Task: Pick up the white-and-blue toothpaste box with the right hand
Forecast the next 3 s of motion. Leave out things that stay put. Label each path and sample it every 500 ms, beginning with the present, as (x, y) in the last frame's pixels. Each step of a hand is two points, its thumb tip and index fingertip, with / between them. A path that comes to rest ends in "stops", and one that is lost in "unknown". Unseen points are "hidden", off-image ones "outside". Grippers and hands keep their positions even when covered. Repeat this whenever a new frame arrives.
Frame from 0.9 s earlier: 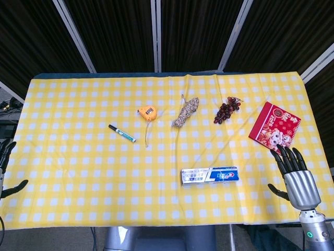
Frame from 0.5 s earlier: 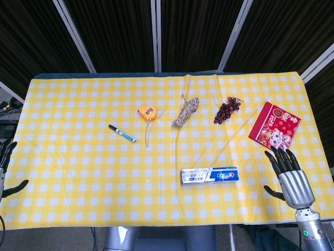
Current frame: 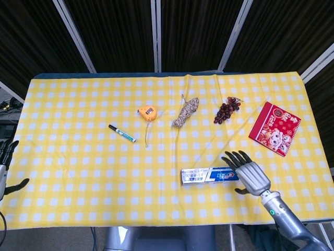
white-and-blue toothpaste box: (210, 176) (210, 176) (208, 165) (212, 146) (221, 127) (229, 120) (228, 125)
toothpaste tube: hidden hidden hidden hidden hidden (181, 128) (165, 117)
right robot hand: (235, 189)/(222, 157) (221, 184)/(209, 161) (218, 172)/(208, 154) (221, 153)/(209, 142) (233, 134)/(208, 132) (243, 129)/(214, 128) (240, 131)/(219, 127)

